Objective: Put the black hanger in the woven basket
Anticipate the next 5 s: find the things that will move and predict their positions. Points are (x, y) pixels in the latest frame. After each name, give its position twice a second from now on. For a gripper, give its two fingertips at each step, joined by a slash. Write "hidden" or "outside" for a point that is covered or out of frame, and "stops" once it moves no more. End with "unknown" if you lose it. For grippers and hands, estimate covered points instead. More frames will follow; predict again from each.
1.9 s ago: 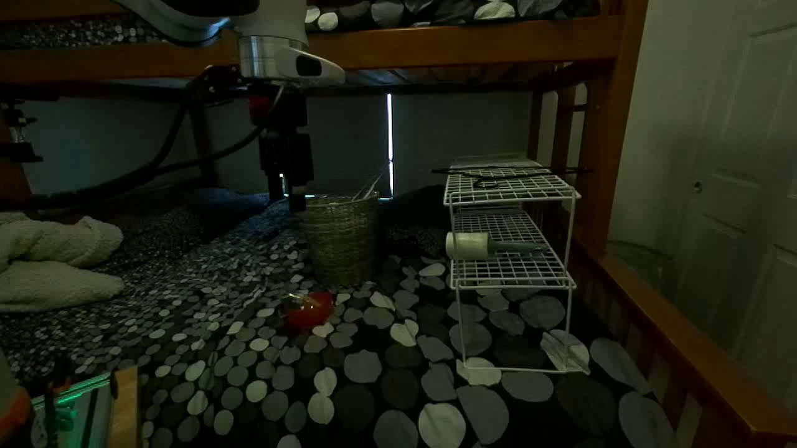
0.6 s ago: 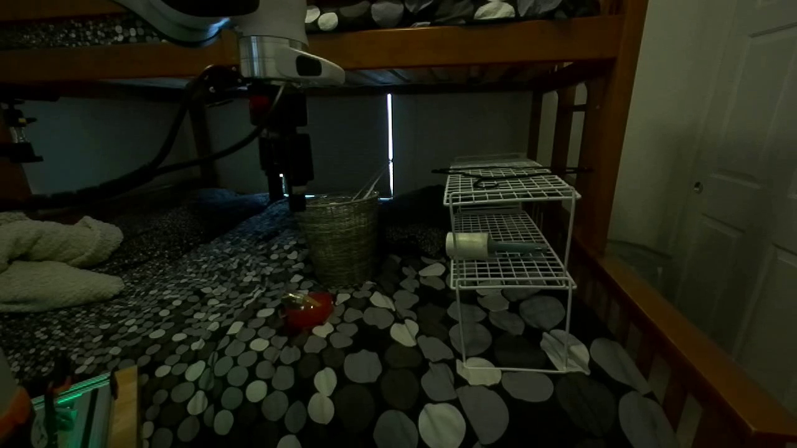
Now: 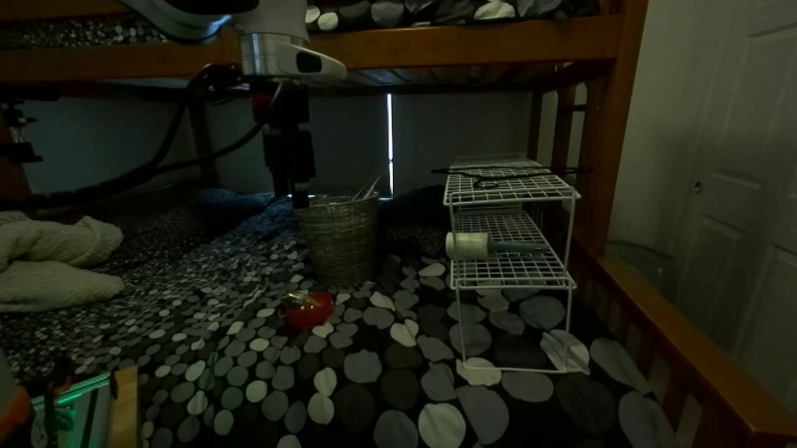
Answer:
gripper: (302, 208)/(283, 198) (371, 127)/(352, 122) (459, 41)/(420, 60) (497, 39)/(450, 58) (493, 62)/(448, 74) (521, 153)/(478, 156) (513, 156)/(474, 160) (487, 182)/(459, 182) (492, 173)/(467, 176) (490, 181)/(471, 181) (477, 182)/(474, 182)

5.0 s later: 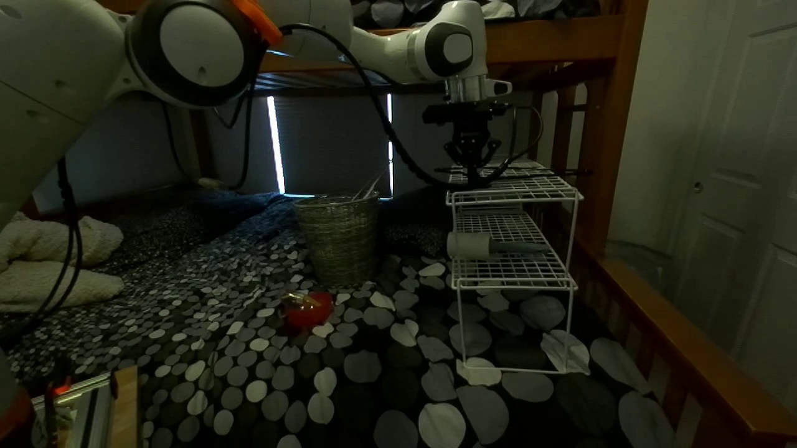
black hanger: (507, 175) (500, 150) (472, 142) (450, 134) (436, 124) (422, 125) (407, 127) (390, 133) (372, 143) (360, 161) (350, 181)
gripper: (477, 182)/(474, 182) (475, 163)/(472, 163) (448, 149)/(445, 150) (425, 135)/(422, 136) (411, 129)/(408, 130) (387, 132)/(384, 133) (385, 132)/(383, 134) (364, 131)/(362, 132) (342, 155)/(340, 157) (339, 168)/(337, 170) (336, 179)/(334, 181)

